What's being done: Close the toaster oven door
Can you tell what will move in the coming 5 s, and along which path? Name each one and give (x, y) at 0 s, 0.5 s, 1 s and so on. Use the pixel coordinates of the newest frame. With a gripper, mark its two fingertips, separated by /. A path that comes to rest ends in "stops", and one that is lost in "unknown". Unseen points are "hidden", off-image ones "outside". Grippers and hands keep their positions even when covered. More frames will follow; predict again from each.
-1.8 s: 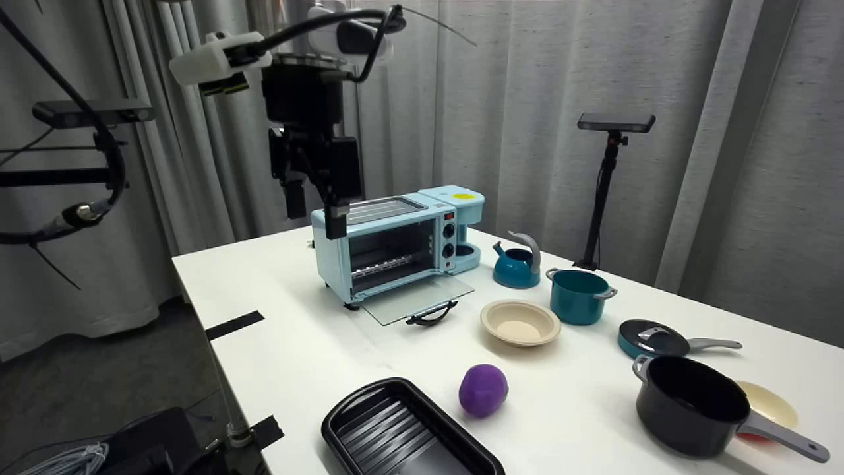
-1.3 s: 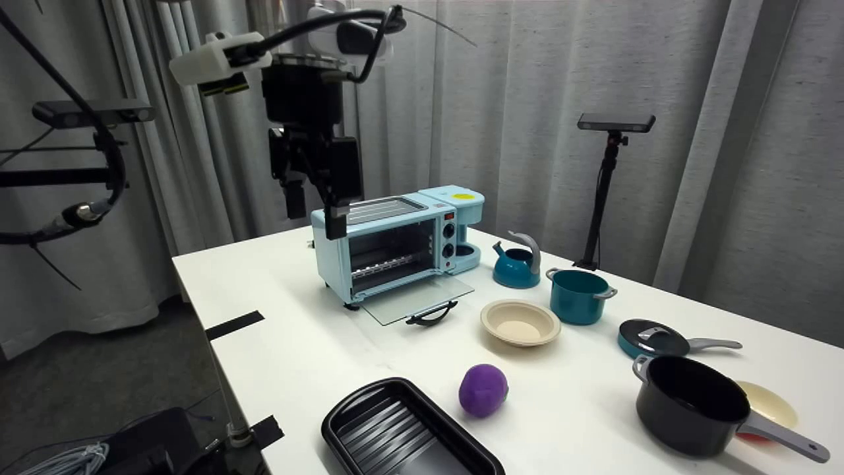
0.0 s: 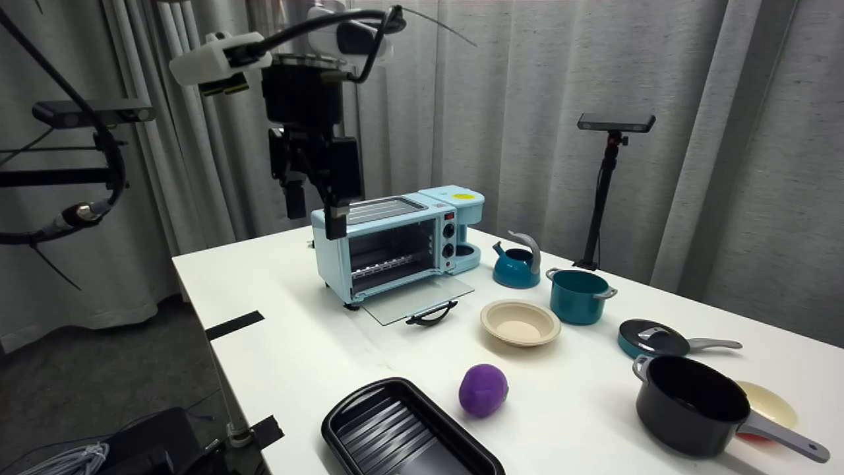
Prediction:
gripper: (337, 237)/(300, 219) (342, 262)/(304, 238) (371, 320)/(323, 281) (373, 321)/(324, 282) (404, 272)/(358, 247) (448, 278)/(406, 258) (463, 286)/(422, 266) (458, 290)/(417, 270) (458, 310)/(421, 291) (462, 335)/(428, 315) (468, 340)/(437, 321)

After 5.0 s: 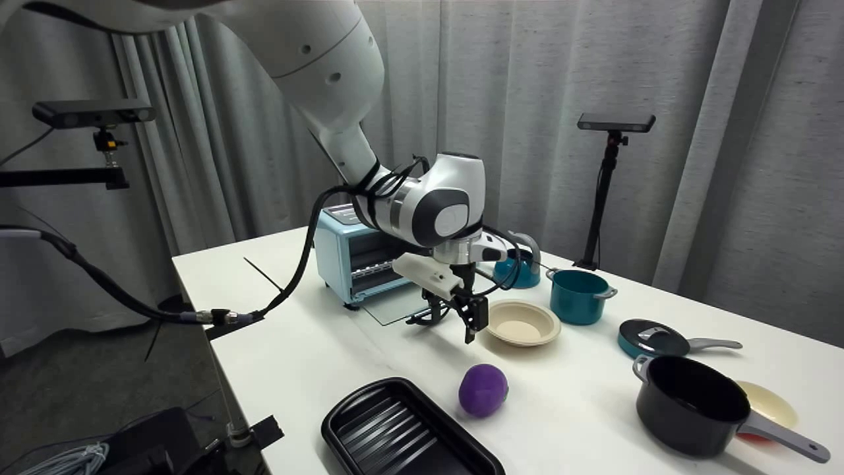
light blue toaster oven: (396, 247) (396, 247) (396, 247) (396, 247) (395, 247) (394, 246) (393, 245) (391, 243) (388, 239) stops
glass oven door with black handle: (418, 301) (418, 301) (418, 301) (418, 301) (417, 301) (412, 300) (407, 300) (400, 298) (381, 293) (361, 287) (360, 281)
gripper: (468, 340)/(437, 321) (482, 343)/(451, 323) (490, 338)/(458, 319) (490, 339)/(455, 321) (489, 340)/(455, 321) (488, 342)/(453, 324) (487, 344)/(450, 328) (449, 338)/(414, 324) (405, 325)/(372, 314) (403, 324)/(371, 314) (402, 316)/(370, 306)

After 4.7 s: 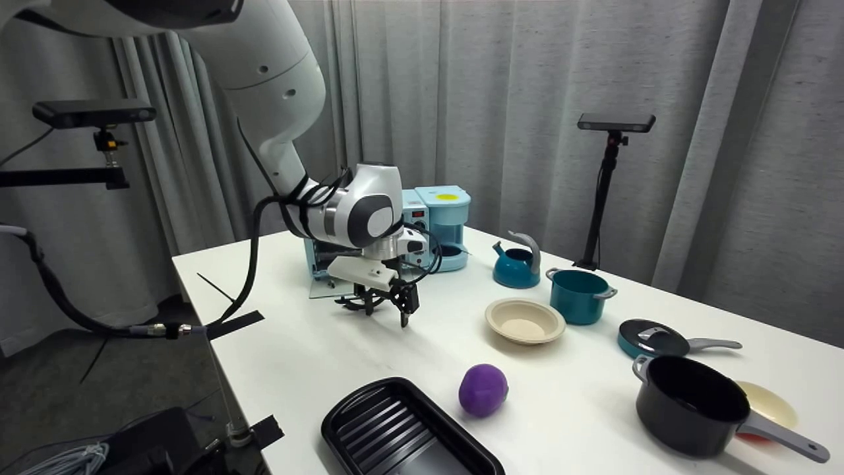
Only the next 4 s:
glass oven door with black handle: (360, 286) (359, 276) (358, 264) (357, 250) (356, 244) stops
gripper: (403, 323)/(371, 312) (402, 305)/(369, 296) (401, 285)/(368, 277) (394, 266)/(360, 259) (395, 255)/(361, 248) (402, 241)/(366, 236) stops

